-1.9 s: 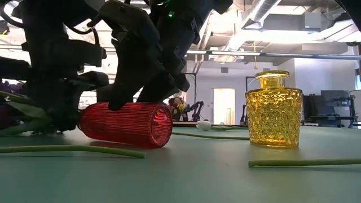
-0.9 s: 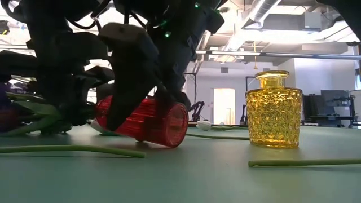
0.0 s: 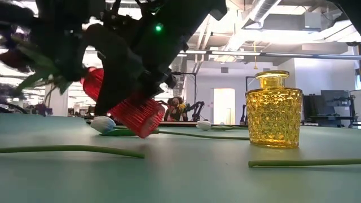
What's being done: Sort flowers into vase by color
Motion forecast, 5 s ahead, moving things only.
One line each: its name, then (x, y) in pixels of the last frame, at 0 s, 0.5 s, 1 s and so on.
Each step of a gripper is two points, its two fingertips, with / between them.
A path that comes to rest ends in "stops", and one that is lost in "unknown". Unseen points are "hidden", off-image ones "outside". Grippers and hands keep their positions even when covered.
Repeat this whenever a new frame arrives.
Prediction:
red ribbed glass vase: (121, 101) (119, 82) (117, 72) (126, 84) (136, 95) (138, 101) (139, 104) (139, 104) (141, 106) stops
bunch of dark purple flowers: (33, 59) (52, 33) (78, 23) (101, 26) (122, 30) (129, 35) (131, 37) (144, 37) (150, 39) stops
robot's left gripper: (79, 81)/(77, 81) (90, 51)/(89, 51) (101, 42)/(100, 43) (118, 51)/(117, 51) (129, 64)/(128, 64) (134, 71)/(133, 72) (135, 75)/(134, 76) (145, 73)/(131, 78) (150, 65)/(133, 74) (135, 51)/(119, 62) (116, 13)/(99, 11)
robot's right gripper: (97, 107)/(118, 108) (99, 79)/(118, 79) (98, 69)/(114, 68) (106, 76)/(119, 78) (121, 82)/(132, 85) (125, 91)/(135, 94) (125, 94)/(136, 97) (126, 93)/(136, 97) (129, 104)/(140, 107) (129, 106)/(140, 108) (128, 108)/(140, 110)

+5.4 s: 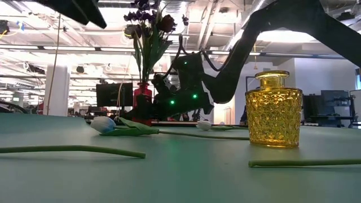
robot's left gripper: (104, 26)/(87, 24) (99, 39)/(81, 37) (97, 48)/(80, 47) (104, 56)/(93, 51) (118, 54)/(115, 51) (122, 60)/(122, 58) (123, 60)/(123, 60) (123, 59)/(121, 58) (120, 54)/(114, 51) (118, 49)/(112, 45) (118, 49)/(112, 45)
robot's right gripper: (127, 112)/(139, 113) (128, 118)/(144, 119) (144, 107)/(158, 109) (207, 113)/(213, 112) (236, 120)/(237, 117) (245, 130)/(243, 128) (250, 131)/(250, 131) (244, 105)/(244, 105) (244, 36)/(244, 36) outside outside

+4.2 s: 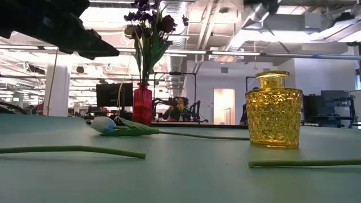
white tulip: hidden hidden hidden (261, 16) (265, 27) (263, 32) (260, 38) (260, 39) (258, 50) (258, 55) (258, 55)
robot's left gripper: (118, 52)/(112, 49) (118, 48)/(112, 45) stops
robot's right gripper: (244, 0)/(244, 0) outside outside outside outside outside outside/(239, 2) outside/(240, 1) outside outside outside

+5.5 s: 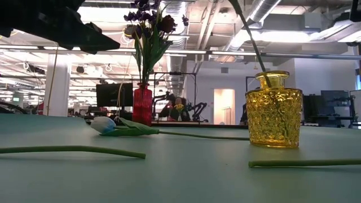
flower stem with pale green leaves: (316, 162) (316, 162) (316, 162) (316, 162) (316, 162) (316, 162) (314, 159) hidden hidden (314, 42) (281, 23)
robot's left gripper: (118, 45)/(112, 42) (118, 45)/(111, 42) (118, 45)/(111, 42) (118, 45)/(111, 42) (117, 48)/(109, 46) (117, 48)/(109, 46) (116, 48)/(108, 45) (116, 49)/(108, 46) (116, 49)/(108, 46) (116, 50)/(108, 47) (116, 53)/(111, 46)
robot's right gripper: outside outside outside outside outside outside outside outside outside (315, 17)/(314, 17) (284, 23)/(283, 23)

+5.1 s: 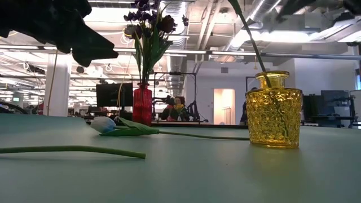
flower stem with pale green leaves: (273, 18) (270, 21) (266, 23) (263, 26) (263, 31) (262, 36) (259, 38) (258, 56) stops
robot's left gripper: (117, 54)/(113, 47) (118, 56)/(116, 48) (118, 56)/(117, 49) (118, 56)/(116, 49) (118, 56)/(116, 49) (118, 56)/(116, 49) (118, 56)/(116, 49) (118, 56)/(116, 50) (118, 55)/(115, 48) (151, 60)/(147, 57) (178, 99)/(172, 101)
robot's right gripper: (277, 20)/(276, 20) (257, 9)/(257, 8) (257, 6)/(256, 5) (254, 6)/(254, 6) (253, 13)/(253, 13) (254, 20)/(253, 19) (253, 29)/(251, 27) (253, 30)/(247, 23) (272, 25)/(260, 13) (323, 39)/(308, 40) (346, 71)/(332, 70)

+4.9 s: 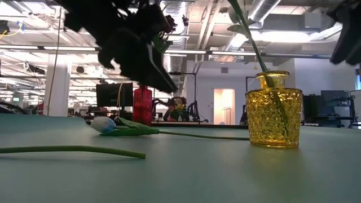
blue and white tulip: (158, 131) (158, 131) (156, 133) (154, 133) (151, 132) (153, 132) (153, 132) (153, 132) (128, 119) (85, 93) (65, 83)
robot's left gripper: (176, 89)/(171, 91) (174, 123)/(167, 127) (165, 132)/(158, 137) (161, 135)/(155, 139) (149, 134)/(148, 134) (148, 84)/(148, 84) (163, 119)/(156, 122) (152, 140)/(145, 143) (134, 135)/(133, 135) (71, 88)/(71, 88) outside
robot's right gripper: (346, 66)/(332, 64) (345, 70)/(330, 69) (344, 70)/(330, 69) (344, 70)/(330, 69) (339, 49)/(323, 51) (327, 4)/(306, 15) (327, 5)/(307, 16) (325, 3)/(306, 15) outside/(302, 3) outside/(339, 16) outside

